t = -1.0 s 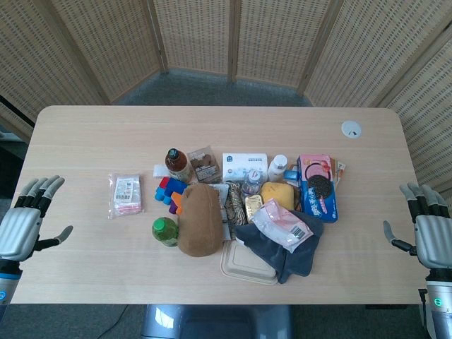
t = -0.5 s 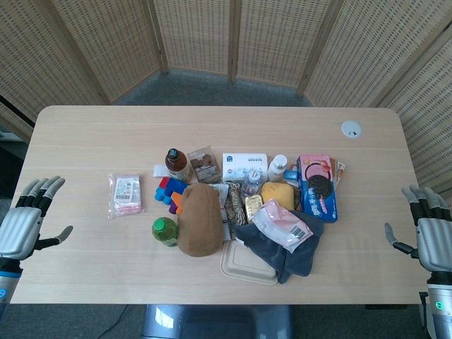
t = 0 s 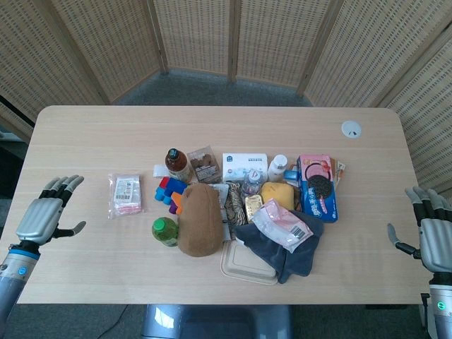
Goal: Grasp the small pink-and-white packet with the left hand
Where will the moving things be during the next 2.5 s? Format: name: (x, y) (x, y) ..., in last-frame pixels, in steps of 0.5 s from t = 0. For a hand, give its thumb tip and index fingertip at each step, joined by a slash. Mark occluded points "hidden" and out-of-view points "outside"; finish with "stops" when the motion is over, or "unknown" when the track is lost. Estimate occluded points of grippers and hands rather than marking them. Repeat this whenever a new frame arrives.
left hand: (85, 222)/(83, 178) (106, 218)/(109, 179) (121, 214)/(126, 177) (126, 211)/(130, 181) (123, 205)/(124, 182) (117, 200)/(117, 176)
right hand: (390, 225)/(407, 189) (400, 226)/(420, 191) (408, 226)/(430, 192) (412, 226)/(435, 191) (410, 225)/(432, 190) (405, 225)/(427, 190)

